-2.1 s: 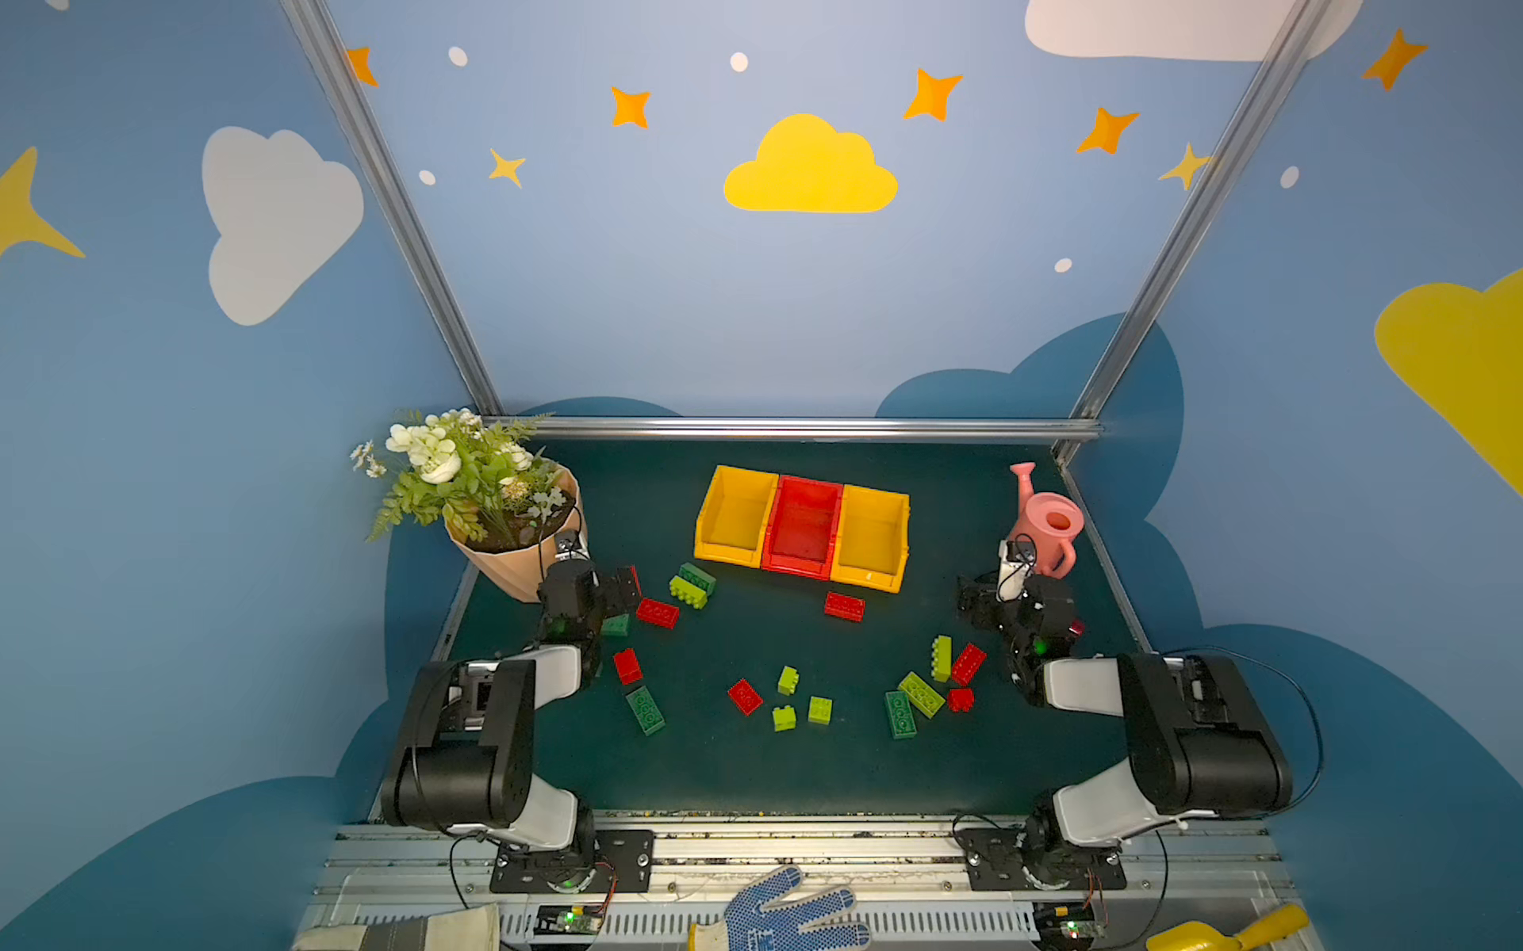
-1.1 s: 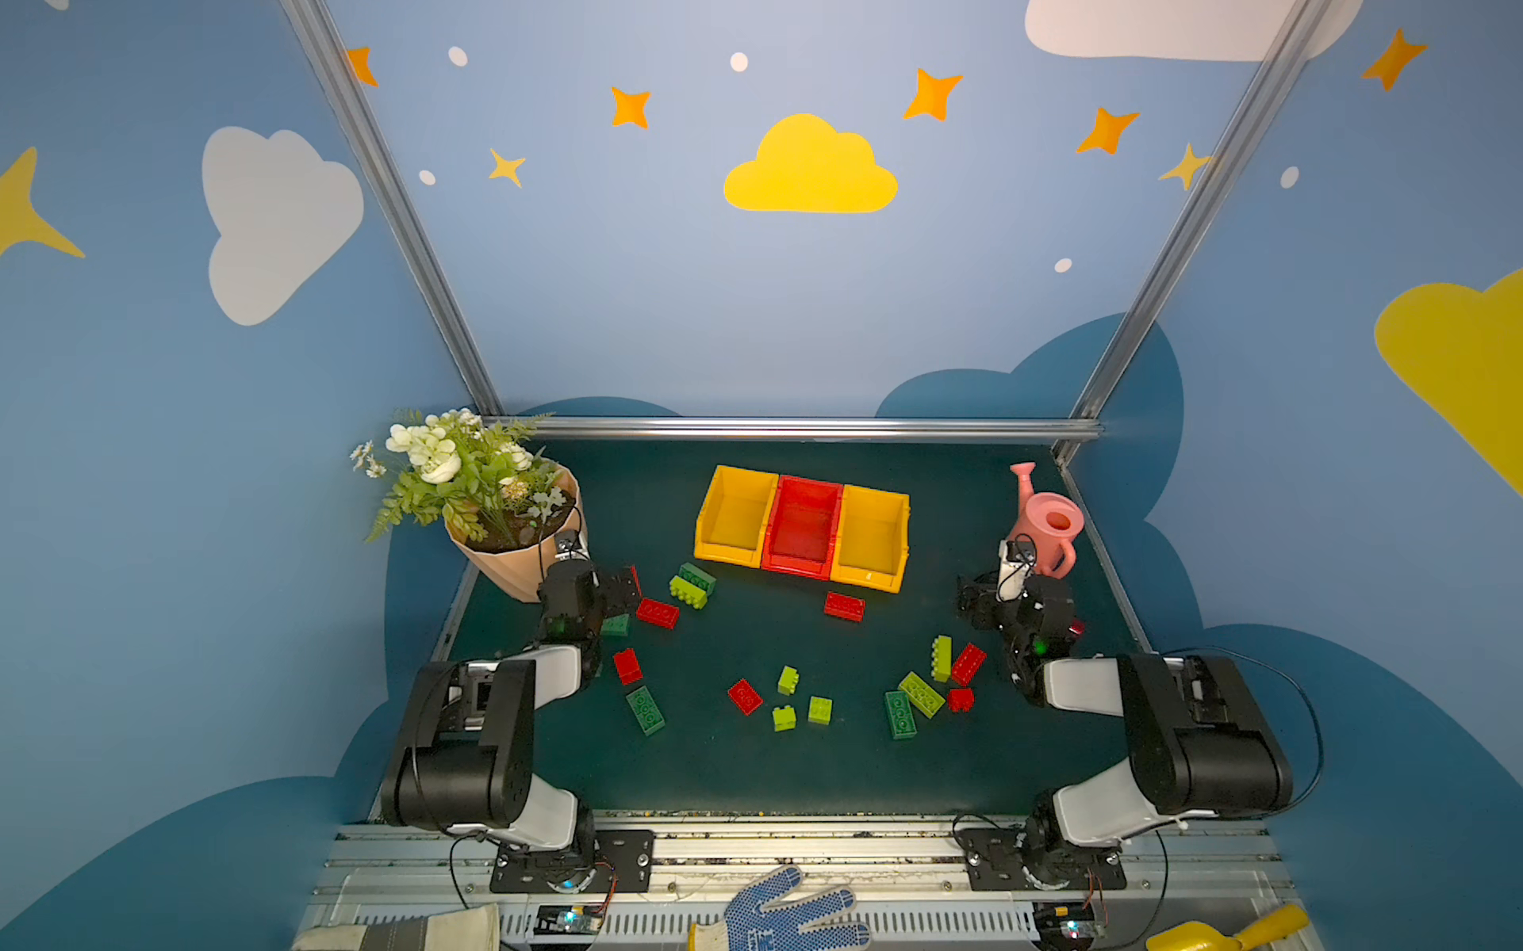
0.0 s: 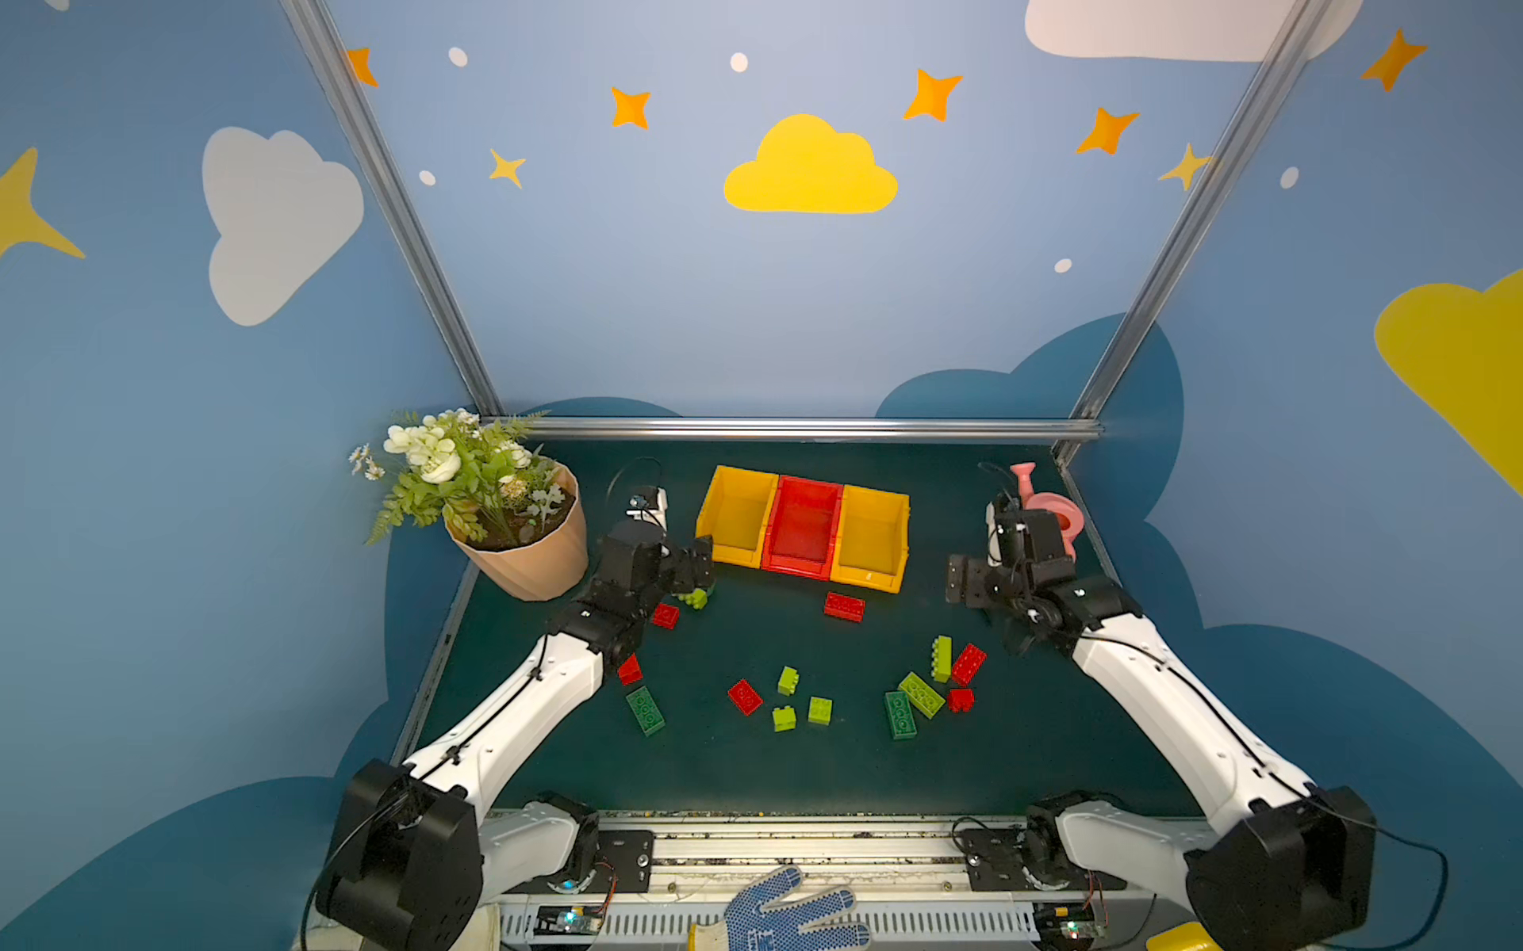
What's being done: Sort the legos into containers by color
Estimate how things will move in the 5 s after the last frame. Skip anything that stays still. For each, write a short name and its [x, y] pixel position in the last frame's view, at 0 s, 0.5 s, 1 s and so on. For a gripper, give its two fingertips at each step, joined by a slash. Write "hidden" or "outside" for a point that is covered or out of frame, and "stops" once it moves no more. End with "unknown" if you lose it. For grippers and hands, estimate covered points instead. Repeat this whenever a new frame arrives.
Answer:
red lego brick: [966, 666] [966, 666] [966, 666] [966, 666] [970, 663] [975, 659] [976, 627] [942, 567] [885, 523] stops
left gripper: [707, 542]/[704, 582] [782, 588]/[778, 630] [802, 606]/[795, 649] [800, 611]/[793, 655] [814, 592]/[806, 635] [829, 568]/[820, 608] [841, 554]/[831, 592] [848, 563]/[837, 602] [857, 554]/[847, 592] [836, 556]/[825, 594] [803, 563]/[793, 602]
right gripper: [954, 559]/[954, 602] [956, 590]/[954, 635] [964, 621]/[964, 663] [973, 642]/[1007, 681] [970, 642]/[1001, 673] [972, 642]/[997, 664] [970, 613]/[990, 631] [949, 553]/[963, 577] [922, 512]/[929, 541] [902, 526]/[909, 558] [879, 543]/[893, 573]

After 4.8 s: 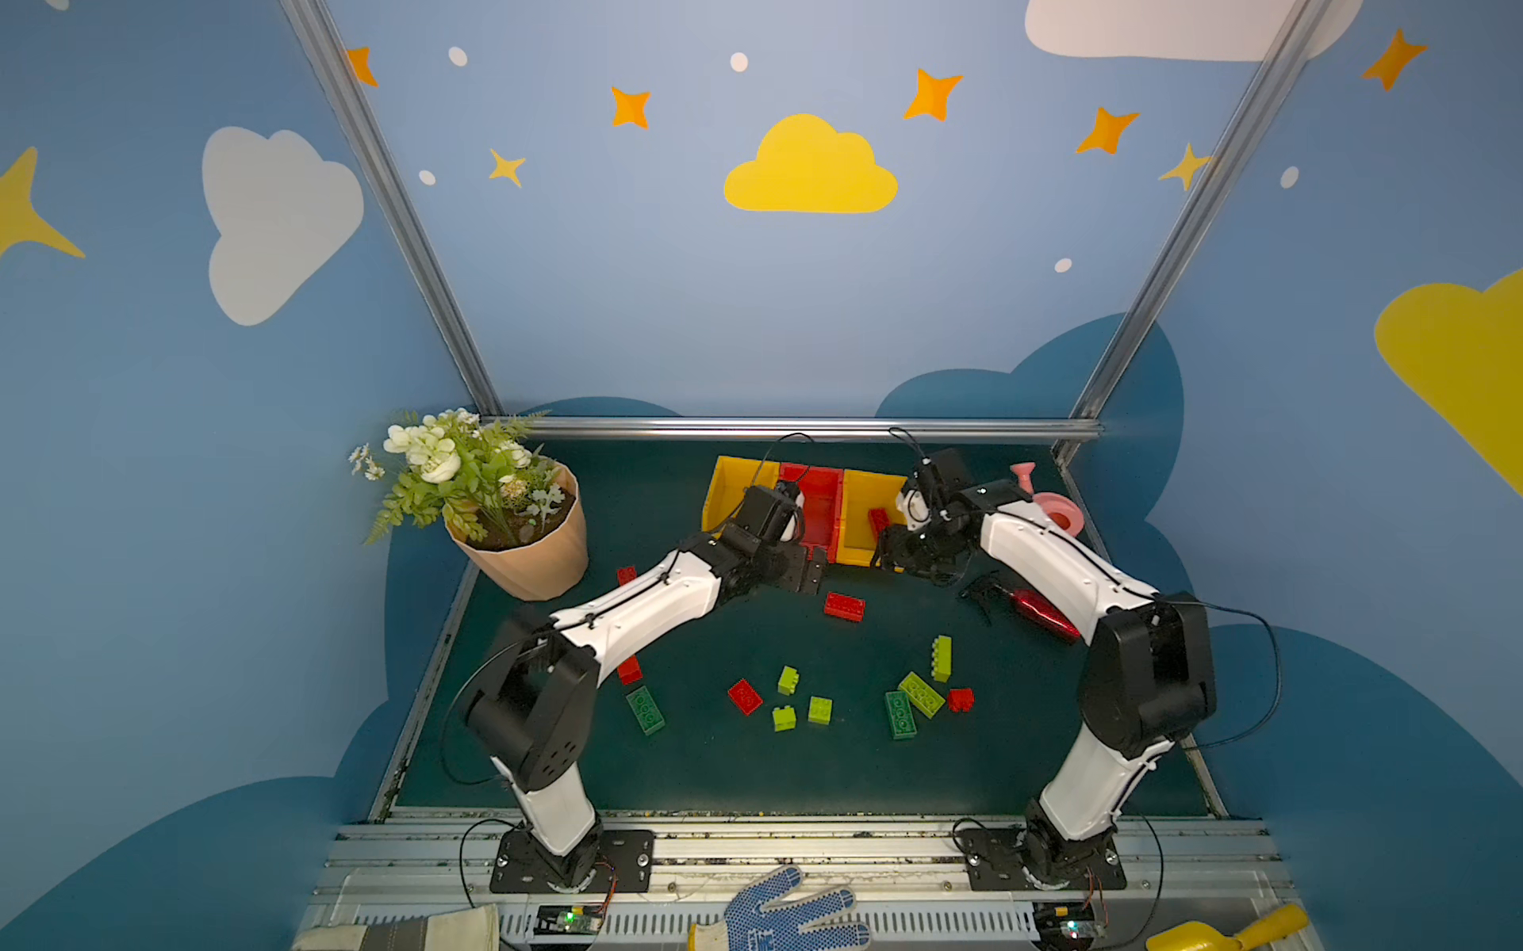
red lego brick: [845, 606] [845, 606] [845, 606] [847, 608] hidden hidden [864, 518] stops
left gripper: [823, 556]/[811, 594] [774, 574]/[766, 613] [724, 591]/[721, 631] [714, 589]/[712, 629] [729, 563]/[727, 603] [746, 535]/[740, 576] [755, 528]/[748, 569] [817, 576]/[803, 618] [892, 637]/[871, 680] [879, 643]/[859, 688] [873, 644]/[854, 689]
right gripper: [890, 535]/[897, 568] [863, 555]/[886, 581] [836, 576]/[875, 594] [836, 593]/[862, 606] [845, 547]/[869, 559] [857, 514]/[884, 526] [863, 497]/[903, 513] [907, 574]/[933, 601] [961, 673]/[966, 713] [955, 679]/[980, 713] [954, 687]/[983, 709]

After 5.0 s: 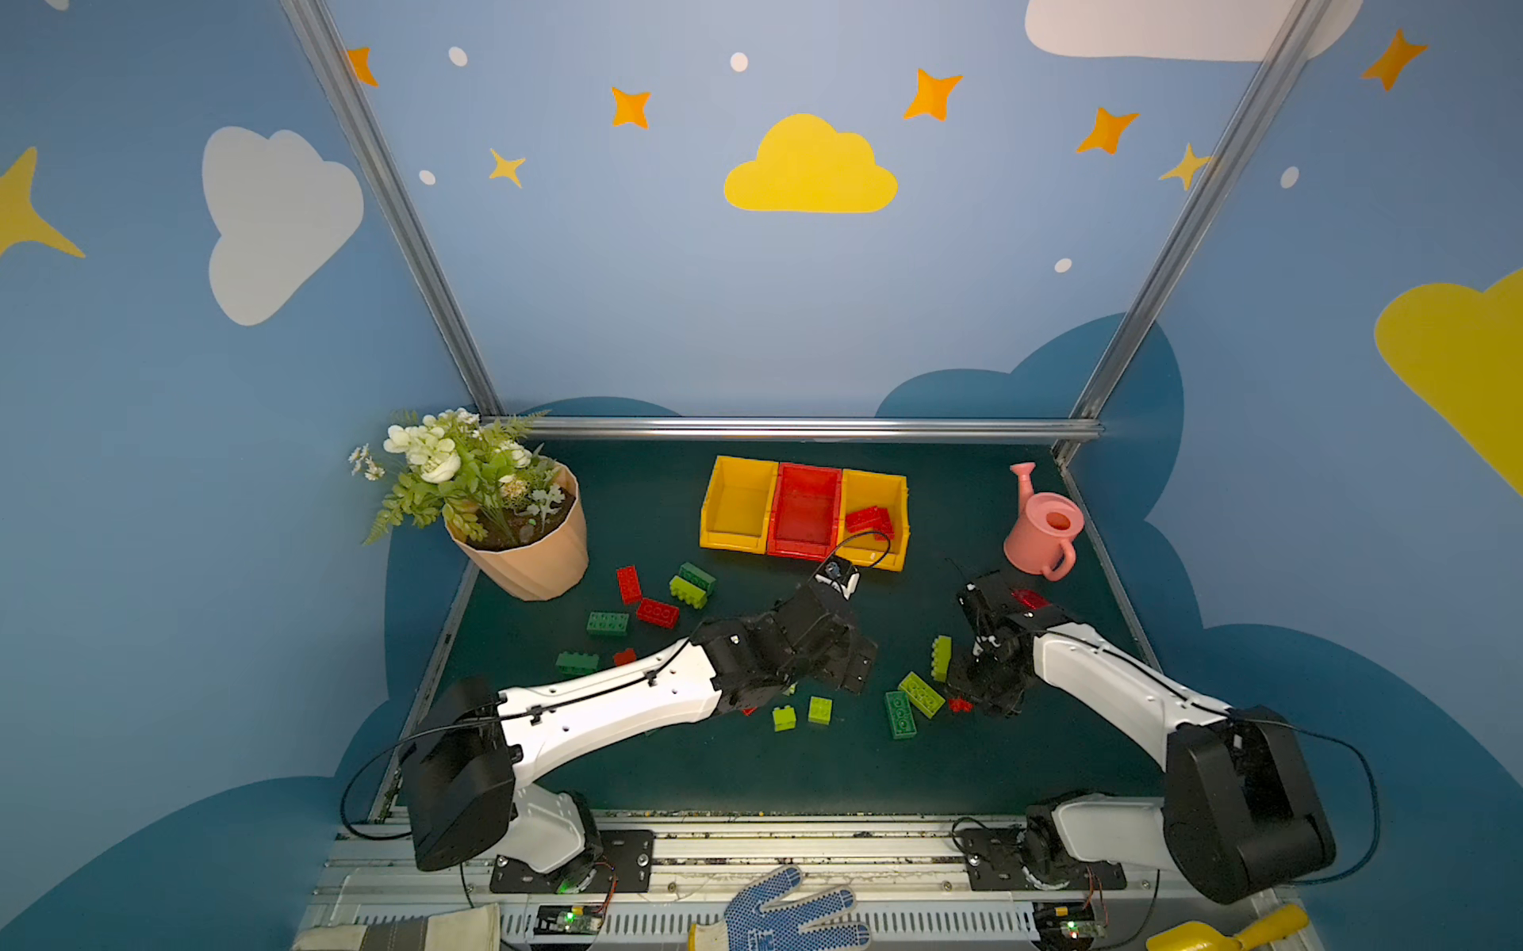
small red lego brick: [961, 699] [961, 699] [962, 700] [963, 701] [964, 701] hidden hidden hidden hidden [857, 509] [857, 509]
left gripper: [873, 644]/[854, 689] [871, 642]/[852, 687] [867, 642]/[849, 687] [863, 642]/[845, 687] [847, 632]/[832, 677] [786, 585]/[780, 627] [733, 548]/[731, 588] [708, 556]/[698, 590] [684, 564]/[664, 592] [663, 574]/[635, 594] [657, 582]/[630, 592]
right gripper: [954, 687]/[983, 708] [952, 687]/[981, 706] [952, 690]/[979, 704] [952, 692]/[977, 703] [945, 675]/[968, 683] [908, 580]/[931, 590] [879, 503]/[901, 517] [884, 495]/[895, 520] [889, 488]/[890, 523] [895, 487]/[888, 529] [914, 505]/[909, 546]

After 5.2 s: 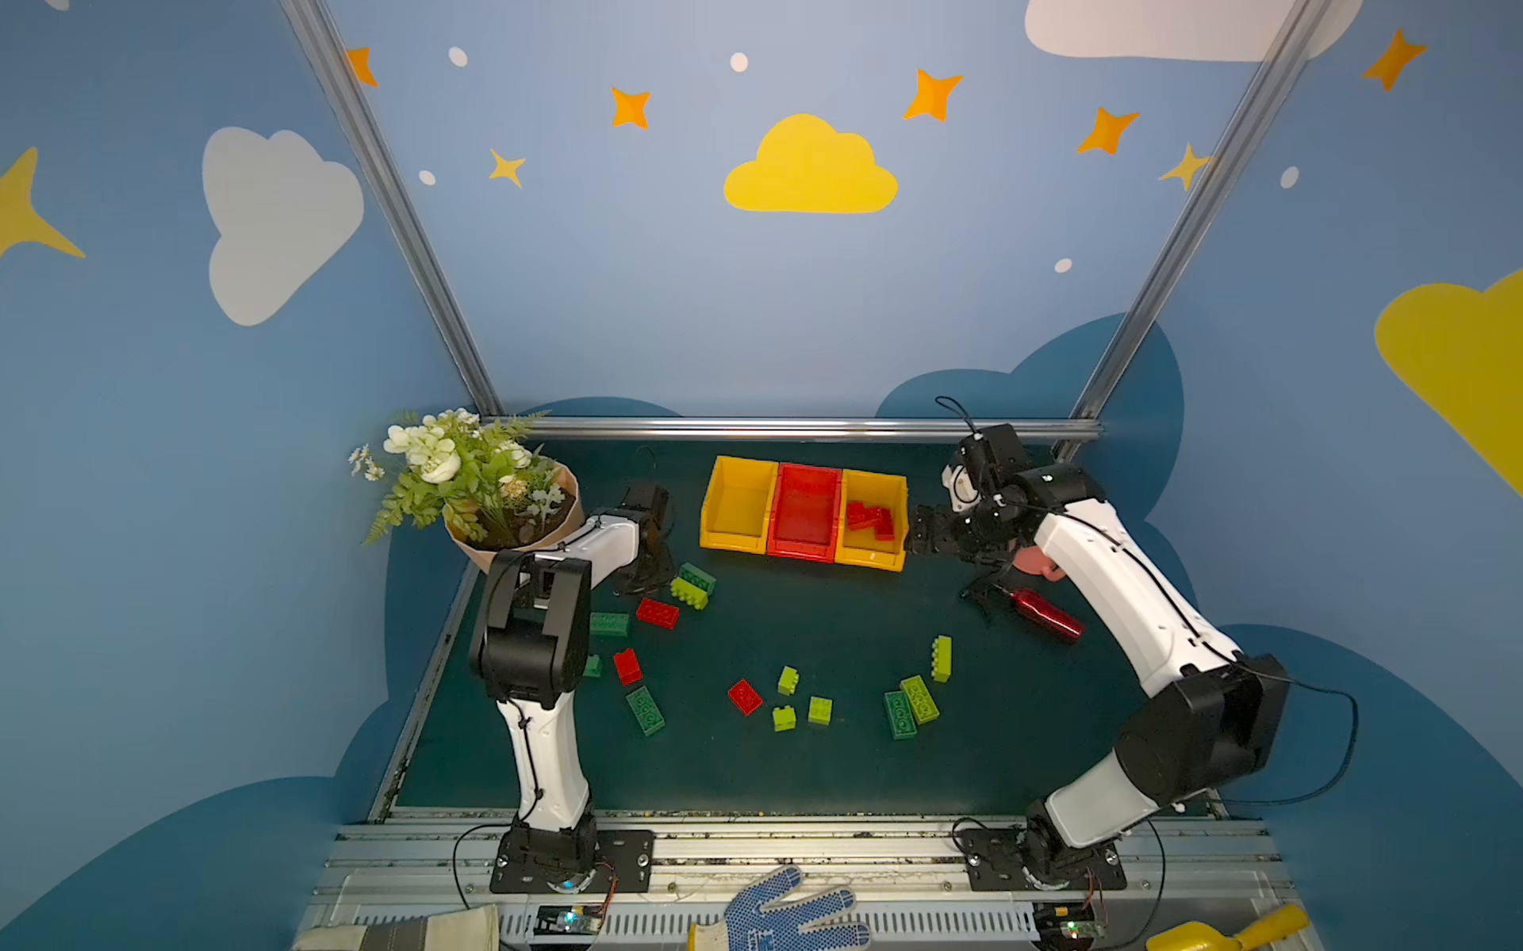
red lego brick: [657, 613] [657, 613] hidden [657, 613] [657, 613] [657, 613] [657, 613] [660, 611] [675, 597] [690, 584] [762, 549]
left gripper: [654, 582]/[631, 590] [673, 554]/[650, 561] [807, 504]/[783, 511] [864, 516]/[840, 523] [897, 487]/[885, 518] [815, 531]/[797, 561] [732, 574]/[709, 603] [669, 606]/[642, 633] [685, 590]/[661, 615] [700, 575]/[681, 596] [772, 537]/[754, 555]
right gripper: [923, 511]/[919, 552] [952, 535]/[947, 578] [973, 554]/[968, 597] [992, 568]/[988, 613] [1002, 580]/[997, 623] [976, 584]/[971, 626] [951, 587]/[944, 630] [931, 587]/[924, 630] [933, 575]/[927, 618] [936, 563]/[931, 606] [952, 555]/[948, 597]

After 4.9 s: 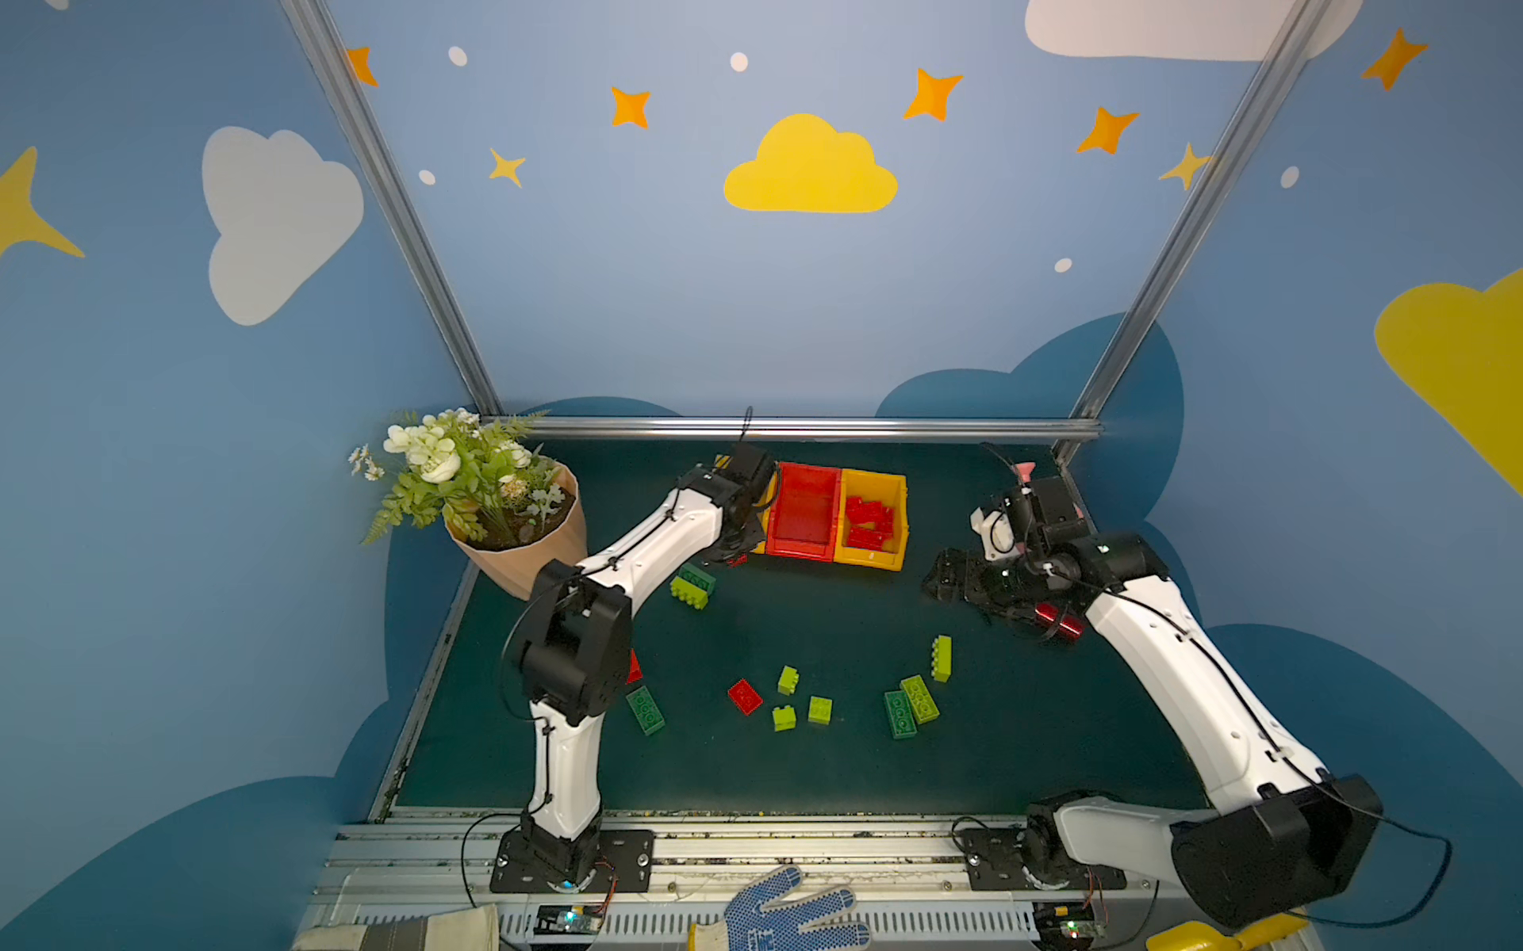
red lego brick: [731, 554] [858, 533] stops
red lego brick: [628, 668] [628, 668] [628, 668] [628, 668] hidden hidden hidden hidden hidden [869, 516] [869, 516]
left gripper: [740, 544]/[723, 563] [872, 510]/[855, 527] [894, 485]/[886, 517] [868, 496]/[860, 533] [793, 553]/[769, 592] [719, 611]/[677, 651] [662, 656]/[602, 699] [650, 663]/[621, 680] [681, 604]/[654, 613] [813, 516]/[796, 535] [852, 493]/[840, 520]
right gripper: [945, 554]/[940, 597] [978, 557]/[974, 601] [990, 561]/[985, 606] [983, 560]/[979, 605] [950, 552]/[946, 596] [917, 544]/[914, 587] [890, 537]/[888, 580] [890, 540]/[888, 582] [899, 544]/[895, 585] [957, 568]/[953, 612] [979, 581]/[975, 627]

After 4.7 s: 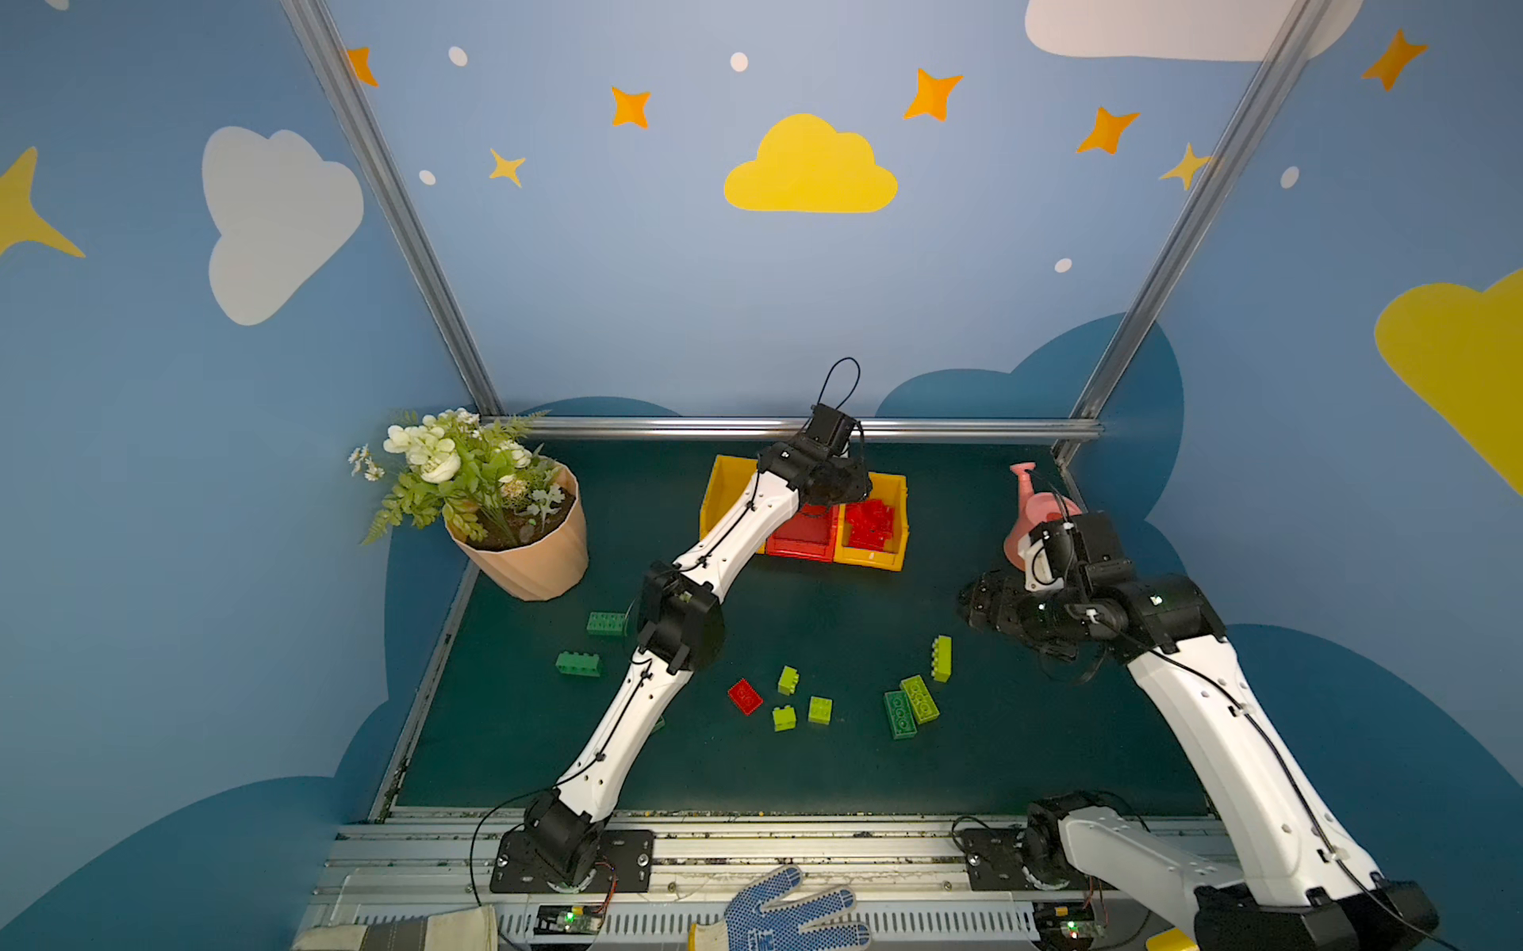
red lego brick: [745, 697] [745, 697] [745, 697] [745, 697] [745, 697] [750, 694] [754, 692] [802, 589] [850, 536] [876, 530] [876, 530]
left gripper: [866, 480]/[852, 504] [842, 502]/[832, 531] [819, 524]/[812, 559] [793, 577]/[772, 613] [766, 675]/[702, 708] [767, 679]/[721, 701] [769, 682]/[740, 694] [818, 576]/[788, 588] [871, 510]/[837, 528] [897, 486]/[861, 512] [863, 472]/[843, 498]
right gripper: [981, 578]/[976, 623] [979, 583]/[974, 629] [977, 589]/[972, 636] [965, 595]/[961, 642] [940, 602]/[935, 649] [957, 618]/[953, 667] [973, 635]/[971, 685] [978, 616]/[976, 668] [986, 599]/[983, 649] [986, 587]/[981, 634] [965, 577]/[958, 621]

